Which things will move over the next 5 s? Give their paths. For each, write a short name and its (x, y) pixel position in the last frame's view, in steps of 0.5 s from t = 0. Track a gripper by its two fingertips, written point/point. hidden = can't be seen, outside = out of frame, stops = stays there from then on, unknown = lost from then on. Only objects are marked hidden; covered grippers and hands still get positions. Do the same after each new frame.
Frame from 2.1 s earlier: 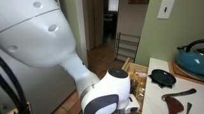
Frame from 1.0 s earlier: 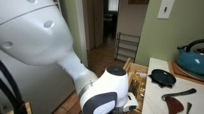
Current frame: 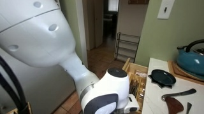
gripper: outside outside outside outside outside outside outside outside outside (127, 111)/(124, 110) (127, 109)/(125, 107)

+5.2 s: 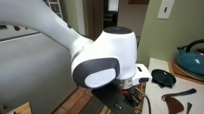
gripper: (126, 106)/(124, 104) (128, 98)/(126, 96) (134, 88)/(131, 86) (156, 101)/(152, 99) outside outside outside outside/(155, 112) (174, 112)/(150, 97) (164, 108)/(143, 94) (146, 93)/(132, 83)

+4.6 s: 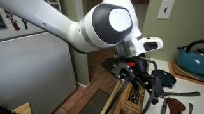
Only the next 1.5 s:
gripper: (157, 103)/(138, 91) (146, 90)/(133, 80) (143, 74)/(132, 67) (142, 59)/(133, 54)

